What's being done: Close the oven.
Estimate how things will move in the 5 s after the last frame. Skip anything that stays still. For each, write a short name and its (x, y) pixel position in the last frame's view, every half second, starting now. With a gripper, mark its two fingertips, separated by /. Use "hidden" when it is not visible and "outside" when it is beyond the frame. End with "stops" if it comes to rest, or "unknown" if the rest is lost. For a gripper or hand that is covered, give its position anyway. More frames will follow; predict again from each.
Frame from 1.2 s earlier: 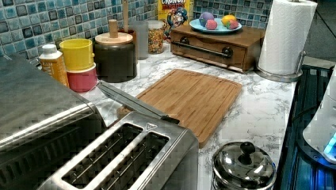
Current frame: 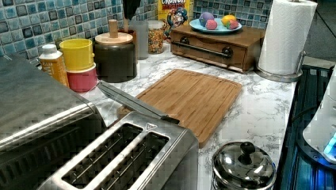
glass oven door with grey handle: (116, 110) (116, 110) (116, 110) (116, 110) (116, 110) (116, 110) (116, 110) (115, 110) (114, 108) (109, 104) (101, 99)
black robot gripper: (128, 19)/(130, 20) (135, 39)/(138, 41) (143, 60)/(146, 61) (149, 81)/(152, 83) (145, 98)/(148, 100) (135, 99)/(138, 102) (131, 99)/(135, 101) (131, 99)/(135, 101) (130, 94)/(134, 96) (120, 87)/(124, 89) (105, 81)/(109, 83)

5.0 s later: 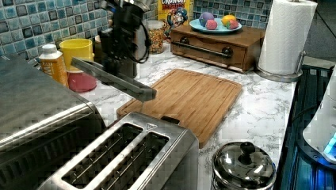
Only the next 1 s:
glass oven door with grey handle: (101, 99) (83, 96) (74, 94)
black robot gripper: (105, 81)/(109, 83) (69, 65)/(73, 67) (51, 57)/(56, 59)

